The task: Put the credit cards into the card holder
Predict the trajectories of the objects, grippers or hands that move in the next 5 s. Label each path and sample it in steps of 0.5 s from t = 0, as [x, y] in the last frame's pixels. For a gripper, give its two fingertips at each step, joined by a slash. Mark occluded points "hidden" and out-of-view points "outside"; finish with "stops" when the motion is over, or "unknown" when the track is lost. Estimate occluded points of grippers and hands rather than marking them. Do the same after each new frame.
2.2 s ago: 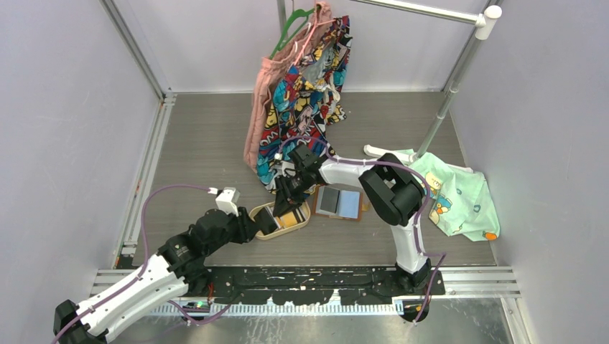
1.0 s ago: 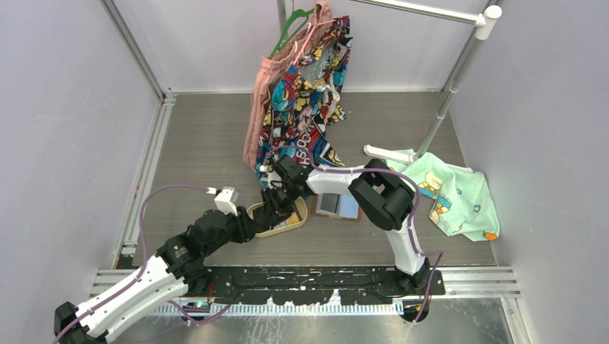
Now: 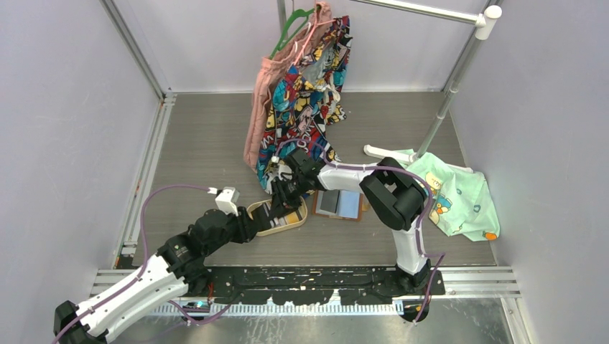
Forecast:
orange credit card: [288, 214] [288, 214] [288, 214] [286, 212] [286, 207] [296, 196] [303, 189] [305, 191] [307, 192] [308, 194] [313, 198]
robot's left gripper: [254, 224]/[260, 225] [255, 224]/[261, 224] [255, 223]/[261, 224] [255, 223]/[261, 224] [256, 219]/[266, 221] [269, 208]/[281, 211] [291, 193]/[302, 197] [302, 184]/[304, 185] [302, 184]/[303, 185] [301, 191]/[301, 191] [310, 191]/[311, 191]
robot's right gripper: [270, 218]/[275, 218] [270, 215]/[273, 215] [272, 214]/[274, 215] [277, 214]/[277, 214] [285, 204]/[285, 204] [305, 194]/[305, 194] [310, 187]/[310, 187] [312, 189]/[312, 189] [313, 189]/[313, 189] [317, 190]/[317, 186] [353, 221]/[352, 219]

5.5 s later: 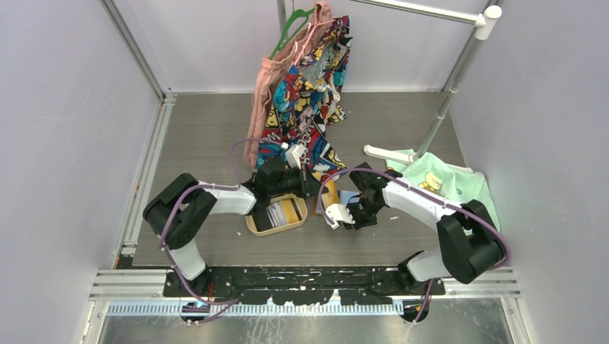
orange credit card: [329, 195] [333, 193] [332, 194] [332, 194] [335, 197] [336, 199] [337, 200] [339, 201] [340, 202] stops
robot's left gripper: [327, 189]/[327, 189] [331, 187]/[331, 187] [330, 188]/[330, 188] [330, 188]/[331, 188] [335, 193]/[335, 193] [335, 195]/[336, 195] [338, 198]/[339, 198] stops

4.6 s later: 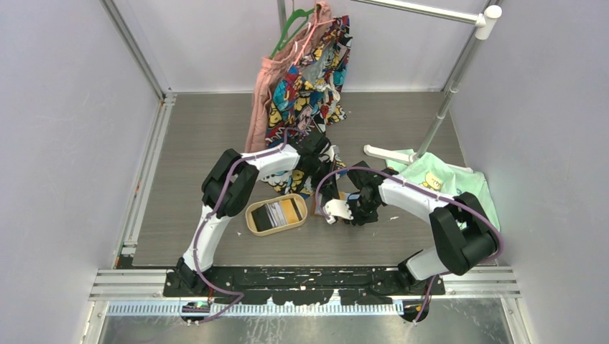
robot's left gripper: [338, 200]/[339, 200] [339, 201]/[341, 201] [339, 202]/[341, 201] [340, 203]/[342, 202] [340, 203]/[344, 202] [340, 203]/[345, 201] [338, 202]/[344, 201] [337, 202]/[344, 200] [334, 200]/[341, 199] [332, 192]/[339, 191] [311, 187]/[318, 190]
robot's right gripper: [359, 223]/[359, 223] [352, 219]/[351, 217] [327, 207]/[327, 207] [331, 205]/[331, 205] [334, 204]/[334, 204] [342, 206]/[342, 206] [340, 205]/[340, 205] [333, 206]/[333, 206] [337, 208]/[337, 207] [340, 201]/[341, 198] [344, 202]/[350, 201]

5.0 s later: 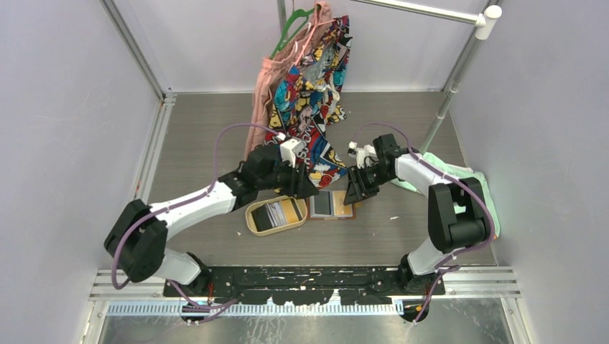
robot's left gripper: [309, 186]/[318, 190] [304, 187]/[314, 191] [309, 193]/[319, 195] [313, 194]/[320, 196] [314, 195]/[320, 197] [315, 196]/[322, 198] [319, 199]/[325, 200] [318, 199]/[325, 201] [318, 188]/[324, 190] [327, 198]/[333, 200] [327, 203]/[334, 204]
robot's right gripper: [345, 203]/[351, 202] [344, 202]/[350, 201] [344, 201]/[350, 201] [344, 197]/[350, 199] [341, 196]/[345, 198] [336, 191]/[340, 194] [331, 193]/[335, 196] [343, 199]/[345, 199] [332, 202]/[334, 201] [341, 204]/[344, 203] [342, 203]/[345, 202]

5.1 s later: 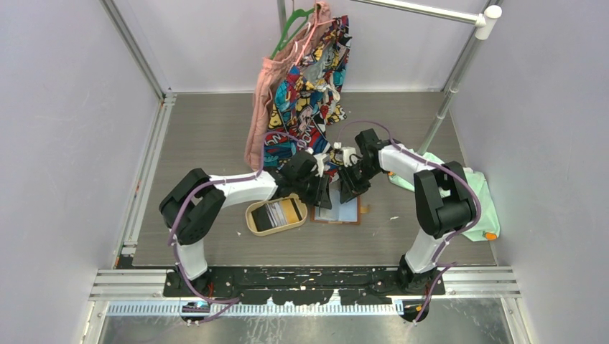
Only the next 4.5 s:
robot's left gripper: [323, 204]/[331, 206] [322, 205]/[331, 206] [334, 206]/[342, 206] [352, 207]/[361, 207] [339, 188]/[348, 191] [324, 199]/[333, 202] [327, 204]/[336, 205] [328, 206]/[337, 207] [334, 206]/[341, 207] [335, 207]/[341, 208]
robot's right gripper: [342, 201]/[345, 200] [340, 197]/[343, 195] [347, 192]/[351, 191] [357, 178]/[361, 177] [356, 186]/[358, 186] [351, 204]/[354, 204] [346, 190]/[350, 190] [346, 189]/[349, 189] [344, 192]/[349, 192] [336, 201]/[343, 201]

